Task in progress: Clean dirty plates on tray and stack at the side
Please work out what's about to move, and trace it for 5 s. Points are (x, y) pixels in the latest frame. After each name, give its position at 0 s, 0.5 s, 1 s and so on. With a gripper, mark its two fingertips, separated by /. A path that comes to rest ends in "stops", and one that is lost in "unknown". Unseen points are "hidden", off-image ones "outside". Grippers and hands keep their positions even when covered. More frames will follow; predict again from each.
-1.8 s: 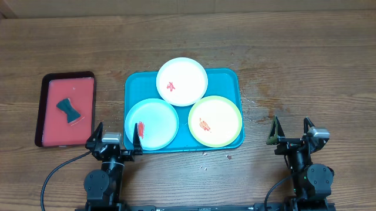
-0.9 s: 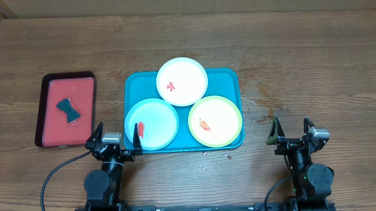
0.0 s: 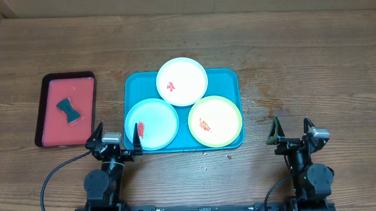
robot's left gripper: (103, 123)/(135, 124) (103, 123)/(135, 124) (103, 123)/(135, 124) (103, 123)/(135, 124) (103, 123)/(135, 124) (126, 116)/(148, 129) (88, 112)/(123, 110) (48, 91)/(89, 76) (22, 101)/(52, 77) (50, 108)/(74, 89) (59, 115)/(80, 98)

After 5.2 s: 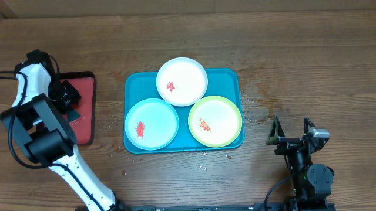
green and pink sponge: (69, 111) (70, 110) (68, 110) (68, 107) (68, 106) (57, 93) (41, 79) (58, 100) (68, 110) (64, 99) (134, 111)
robot's left gripper: (64, 112)/(77, 103) (59, 123)/(81, 106) (72, 122)/(78, 118) (59, 119)/(81, 102) (70, 106)/(70, 106) (63, 102)/(64, 102) (41, 77)/(41, 77) (61, 101)/(61, 101) (72, 112)/(72, 112) (58, 91)/(59, 91) (142, 105)/(143, 105)

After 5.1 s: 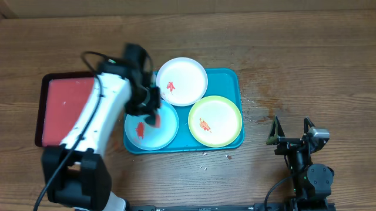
green and pink sponge: (152, 115) (153, 119) (154, 123) (155, 127) stops
robot's left gripper: (154, 111)/(154, 111) (153, 125)/(160, 123) (145, 111)/(151, 109) (109, 106)/(138, 92) (109, 109)/(138, 96) (109, 110)/(138, 96) (109, 110)/(138, 96) (109, 110)/(138, 96) (109, 110)/(138, 96) (109, 110)/(138, 97) (130, 109)/(135, 107)
robot's right gripper: (272, 119)/(302, 119) (272, 119)/(302, 119) (272, 119)/(302, 119) (257, 123)/(280, 114) (281, 148)/(308, 117) (264, 102)/(301, 82) (219, 79)/(233, 73) (178, 99)/(193, 99) (169, 111)/(182, 110) (173, 118)/(184, 117) (175, 119)/(183, 118)

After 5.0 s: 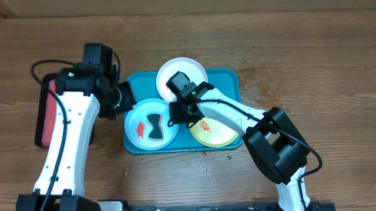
green and pink sponge: (155, 127) (155, 127) (155, 127) (155, 127) (154, 127) (148, 127) (143, 119) (142, 119) (141, 121) (145, 122) (150, 124)
robot's left gripper: (128, 108)/(133, 106) (143, 122)/(154, 118) (147, 123)/(162, 118) (146, 123)/(162, 119) (153, 127)/(159, 125) (141, 126)/(141, 126) (139, 114)/(139, 114) (145, 126)/(145, 125) (130, 125)/(130, 125) (148, 117)/(148, 117) (161, 121)/(161, 121)

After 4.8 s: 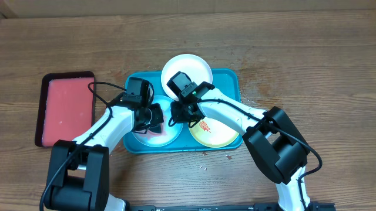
green and pink sponge: (155, 123) (140, 128) (125, 110) (88, 121) (72, 134) stops
light blue plate: (156, 121) (153, 123) (152, 124) (159, 106) (170, 104) (176, 93) (179, 87) hidden (189, 88) (234, 77) (265, 77)
robot's left gripper: (158, 119)/(158, 119) (140, 125)/(140, 125) (131, 101)/(131, 101) (84, 118)/(84, 118) (69, 128)/(69, 128) stops
robot's right gripper: (180, 118)/(183, 118) (180, 119)/(183, 119) (181, 121)/(181, 121) (184, 100)/(184, 100) (190, 89)/(190, 89) (194, 78)/(194, 78) (197, 73)/(197, 73) (184, 79)/(184, 79) (206, 74)/(206, 74) (268, 69)/(268, 69) (294, 86)/(294, 86)

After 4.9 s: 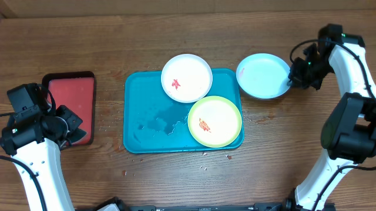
green and pink sponge: (73, 134) (73, 133) (73, 132) (73, 132) (74, 131) (74, 131) (74, 131) (74, 131) (74, 131) (91, 121) (115, 107)
light blue plate: (264, 76) (272, 79) (278, 81) stops
white plate: (187, 78) (187, 78) (187, 78) (187, 78) (187, 78) (183, 80) (174, 89) (170, 94) (170, 94) (165, 98) (159, 103)
robot's left gripper: (70, 127)/(71, 127) (70, 126)/(70, 126) (70, 126)/(70, 126) (70, 126)/(70, 125) (72, 125)/(73, 125) (72, 125)/(73, 125) (72, 125)/(73, 125) (72, 125)/(73, 125) (72, 125)/(73, 125) (82, 117)/(82, 117) (116, 104)/(116, 104)
robot's right gripper: (290, 85)/(290, 85) (296, 83)/(306, 90) (243, 70)/(252, 72) (203, 72)/(216, 70) (204, 79)/(216, 78) (204, 82)/(213, 80) (194, 104)/(199, 103) (184, 79)/(199, 76) (188, 84)/(200, 81) (186, 101)/(189, 100) (179, 105)/(189, 103)

